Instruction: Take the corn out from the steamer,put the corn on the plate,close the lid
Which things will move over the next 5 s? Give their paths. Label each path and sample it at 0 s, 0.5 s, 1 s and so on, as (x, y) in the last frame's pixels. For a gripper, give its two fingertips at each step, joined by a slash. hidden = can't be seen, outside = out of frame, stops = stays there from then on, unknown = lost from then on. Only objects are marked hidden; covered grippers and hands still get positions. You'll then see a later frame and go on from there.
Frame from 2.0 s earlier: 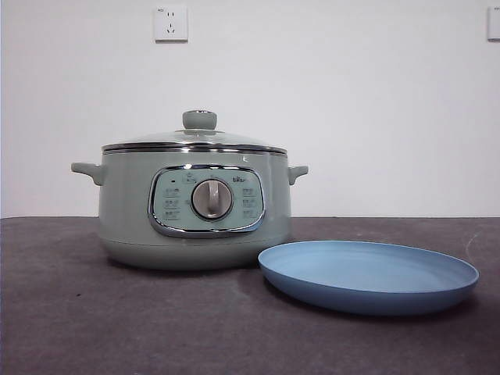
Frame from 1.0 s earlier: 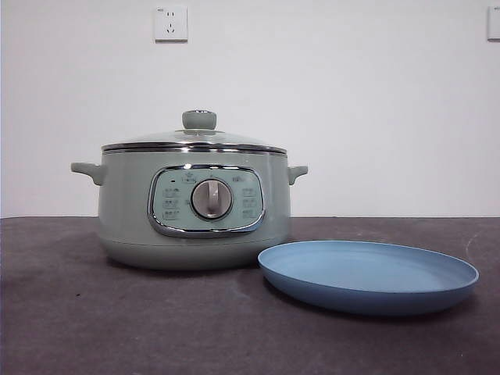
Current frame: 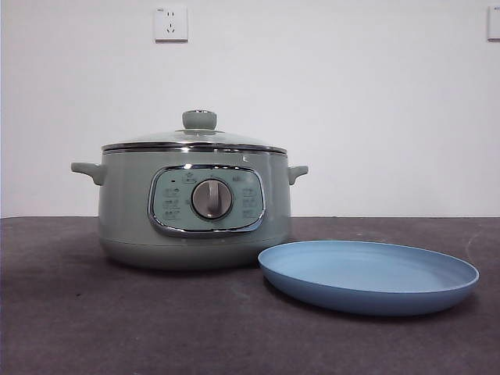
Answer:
glass lid with knob: (195, 138) (195, 138) (195, 138) (195, 138) (195, 138) (195, 138) (195, 138) (195, 138) (191, 123) (181, 86) (136, 19)
left gripper: outside outside outside (100, 18)/(148, 6) (151, 77)/(199, 51) (184, 110)/(230, 98) (185, 129)/(226, 126) (187, 127)/(219, 127) (183, 110)/(215, 108) (171, 66)/(206, 62) outside

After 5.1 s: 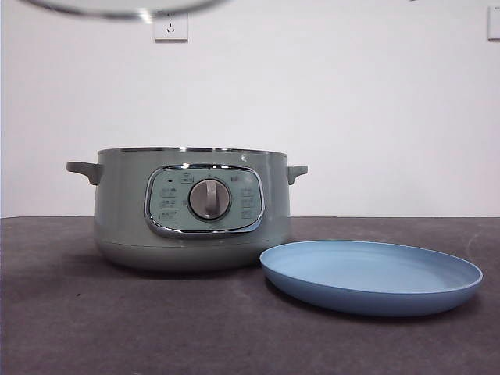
yellow corn cob: hidden hidden hidden hidden hidden hidden hidden hidden hidden (380, 131) (377, 259)
right gripper: outside (266, 18)/(320, 72) (182, 78)/(243, 107) (168, 153)/(233, 163) (168, 191)/(237, 197) (156, 194)/(224, 206) (176, 199)/(203, 204) outside outside (348, 124)/(380, 113) (347, 244)/(376, 240)

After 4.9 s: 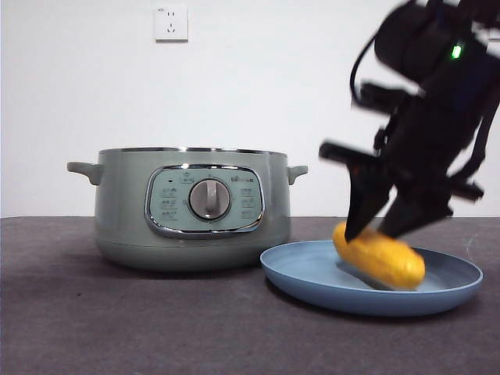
glass lid with knob: hidden hidden (142, 45) (180, 97) (189, 126) (191, 133) (194, 138) stops
left gripper: outside outside outside (171, 76)/(206, 73) (181, 110)/(215, 108) (184, 120)/(216, 119) (187, 126)/(219, 126) (188, 127)/(220, 127) (176, 109)/(215, 104) (150, 65)/(200, 49) outside
right gripper: (348, 240)/(378, 235) (343, 216)/(389, 222) (355, 102)/(434, 133) (379, 17)/(457, 60) outside outside outside outside outside outside outside

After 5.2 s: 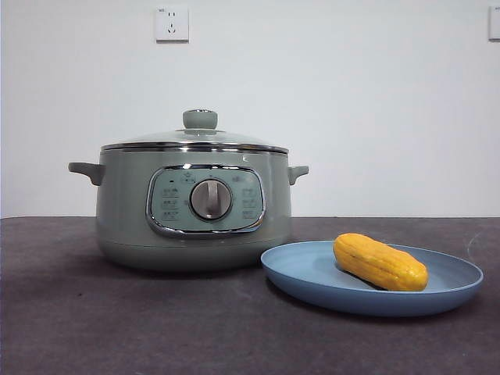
right gripper: outside outside (488, 11)/(498, 46) (492, 23)/(498, 59) (492, 23)/(498, 59) (492, 23)/(498, 59) (492, 23)/(498, 59) (492, 23)/(498, 59) (492, 23)/(498, 59) (492, 23)/(498, 59) outside

